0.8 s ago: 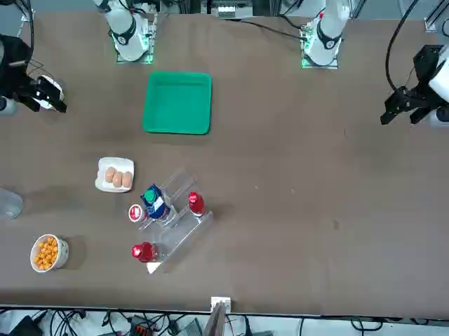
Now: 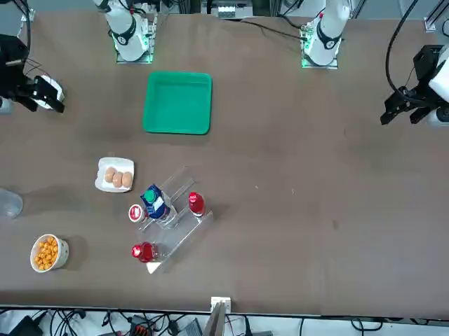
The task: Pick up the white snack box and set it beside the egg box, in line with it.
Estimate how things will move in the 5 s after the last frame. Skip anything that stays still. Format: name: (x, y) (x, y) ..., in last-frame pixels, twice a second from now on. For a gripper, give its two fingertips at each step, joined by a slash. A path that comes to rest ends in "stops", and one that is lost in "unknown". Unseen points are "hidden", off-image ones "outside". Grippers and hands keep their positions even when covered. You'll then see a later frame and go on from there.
white snack box: (48, 92) (48, 92) (48, 92) (48, 92) (48, 92) (48, 92) (48, 93) (48, 94) (40, 101) (29, 129) (43, 143)
left gripper: (62, 111)/(35, 110) (44, 102)/(18, 97) (44, 104)/(27, 104) (50, 109)/(41, 113) (58, 107)/(50, 109) (65, 106)/(56, 107) (64, 105)/(58, 105) (62, 103)/(58, 102) (55, 107)/(51, 106) (47, 131)/(42, 129) (60, 144)/(55, 142)

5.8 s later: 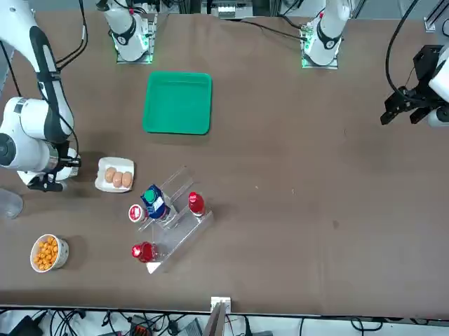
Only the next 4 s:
white snack box: (63, 164) (65, 167) (68, 171) stops
left gripper: (80, 164)/(75, 162) (81, 167)/(76, 165) (86, 170)/(81, 168) (86, 172)/(81, 169) (86, 173)/(81, 170) (84, 176)/(75, 172) (76, 169)/(54, 165) (67, 132)/(39, 131) (65, 116)/(36, 117)

